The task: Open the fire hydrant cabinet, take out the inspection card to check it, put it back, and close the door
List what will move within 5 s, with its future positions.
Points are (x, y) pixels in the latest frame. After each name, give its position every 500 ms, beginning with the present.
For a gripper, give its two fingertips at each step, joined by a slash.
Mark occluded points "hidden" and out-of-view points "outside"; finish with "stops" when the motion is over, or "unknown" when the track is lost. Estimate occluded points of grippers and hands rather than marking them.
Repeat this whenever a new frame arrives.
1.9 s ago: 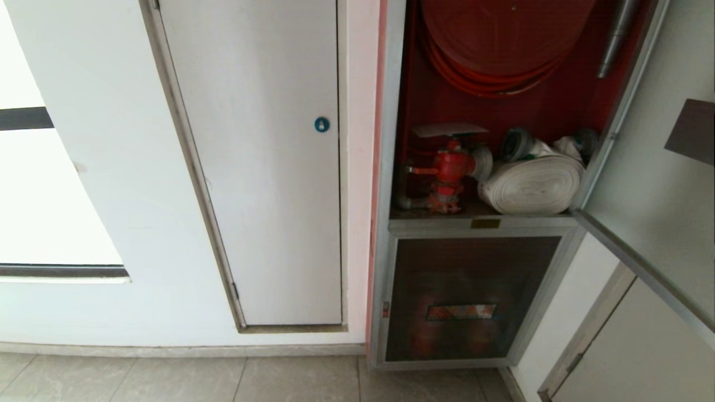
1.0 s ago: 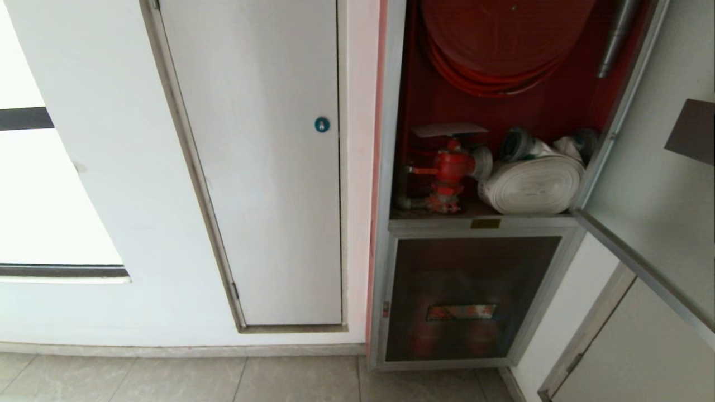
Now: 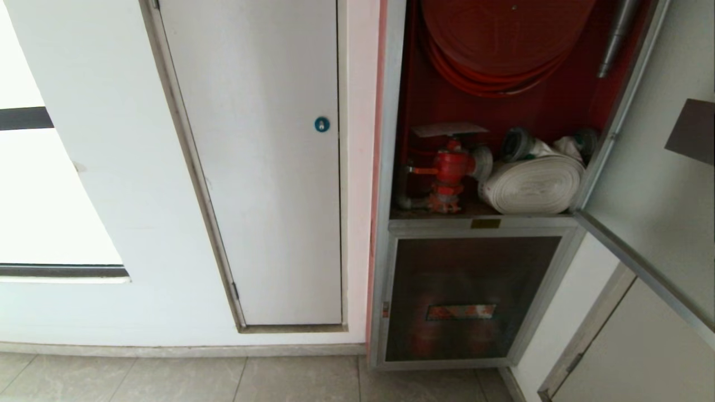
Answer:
frosted glass cabinet door: (664, 156) (664, 156) (664, 156) (664, 156) (664, 156) (664, 156) (663, 157) (662, 159) (656, 162) (640, 158) (625, 154)

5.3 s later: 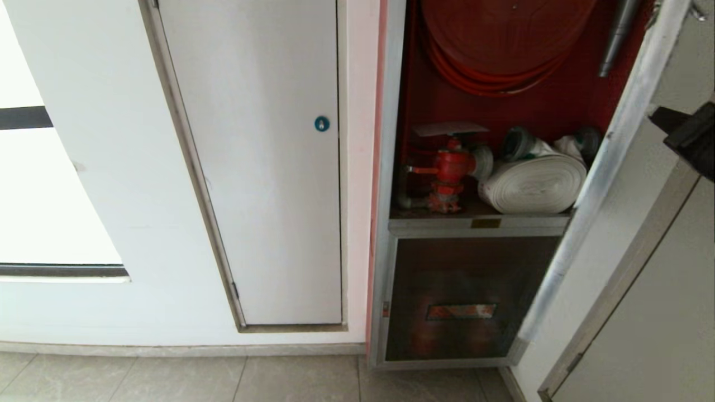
frosted glass cabinet door: (614, 151) (578, 132) (541, 114) stops
black gripper with white tips: (648, 106)/(646, 112) (576, 111)/(573, 116) (503, 117)/(501, 121) (490, 143)/(488, 148) (506, 173)/(505, 178) outside outside outside outside outside outside

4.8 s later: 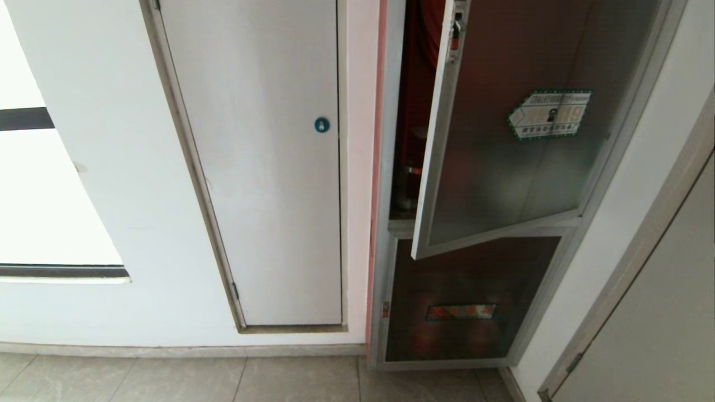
frosted glass cabinet door: (537, 112) (537, 112) (537, 112) (555, 118) (579, 130) (601, 161) (633, 230) (642, 249) stops

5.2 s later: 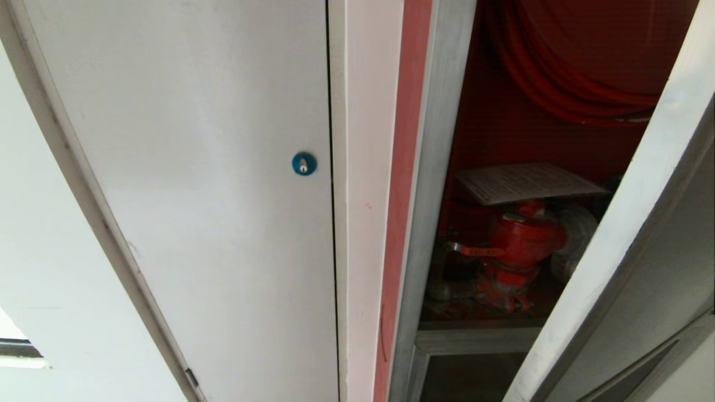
frosted glass cabinet door: (642, 249) (642, 249) (642, 249) (641, 246) (624, 208) (608, 193) (592, 178) (580, 168) stops
black gripper with white tips: outside outside (703, 309)/(706, 320) (650, 286)/(652, 300) (589, 226)/(590, 237) (543, 201)/(544, 210) (497, 176)/(498, 184) (465, 159)/(465, 166) (463, 157)/(463, 164) (485, 144)/(485, 152) (523, 93)/(521, 104)

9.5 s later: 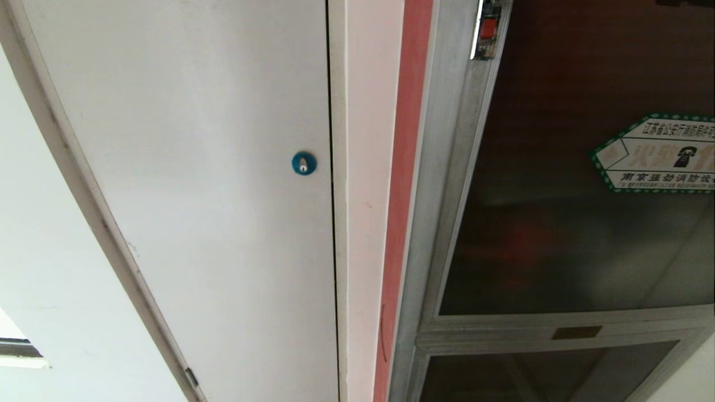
black gripper with white tips: outside outside outside outside (490, 0)/(490, 3) (487, 3)/(487, 11) (482, 8)/(482, 16) (478, 11)/(478, 20) (479, 9)/(479, 18) outside outside

